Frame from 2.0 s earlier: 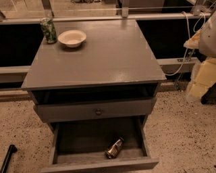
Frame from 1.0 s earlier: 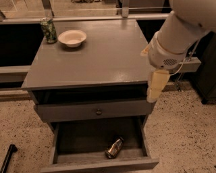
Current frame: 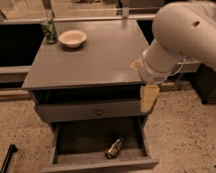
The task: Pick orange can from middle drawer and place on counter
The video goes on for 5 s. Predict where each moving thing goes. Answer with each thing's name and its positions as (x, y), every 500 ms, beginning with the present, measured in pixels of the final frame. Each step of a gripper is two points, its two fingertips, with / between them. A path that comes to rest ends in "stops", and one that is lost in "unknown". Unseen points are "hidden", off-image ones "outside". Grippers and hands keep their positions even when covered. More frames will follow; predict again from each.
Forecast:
robot gripper with yellow fingers: (131, 66)/(144, 112) (128, 73)/(142, 118) (125, 81)/(140, 125) (128, 90)/(147, 133) (126, 92)/(147, 133) (117, 101)/(142, 140) (117, 101)/(143, 140) (116, 111)/(140, 147) (114, 121)/(138, 154) (109, 128)/(133, 158) (105, 132)/(129, 159)

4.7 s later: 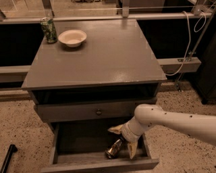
robot gripper with yellow fingers: (108, 130)/(131, 159) (103, 133)/(128, 159) (103, 135)/(128, 158) (104, 137)/(129, 157) (106, 141)/(125, 156) (109, 144)/(119, 154) (108, 145)/(117, 154) (106, 146)/(115, 155) stops

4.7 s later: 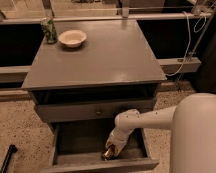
orange can: (111, 150) (111, 150) (111, 150) (111, 150) (113, 147) (118, 141) (126, 128) (133, 115) (137, 104) (139, 93) (141, 81)
robot gripper with yellow fingers: (106, 147)/(115, 156) (105, 147)/(115, 156) (105, 148)/(115, 157) (105, 148)/(115, 157) (107, 144)/(117, 155) (112, 136)/(121, 148) (120, 122)/(129, 136) (127, 108)/(136, 123) (131, 96)/(141, 112) (134, 84)/(143, 101) (136, 72)/(146, 90)

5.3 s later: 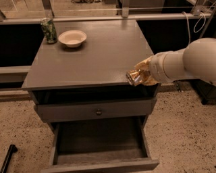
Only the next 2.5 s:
orange can: (140, 76) (136, 67) (133, 60) (131, 56) (120, 49) (110, 44)
robot gripper with yellow fingers: (134, 67)/(143, 84) (131, 59)/(140, 76) (128, 52)/(137, 69) (125, 47)/(134, 64) (124, 39)/(136, 69) (123, 30)/(139, 74)

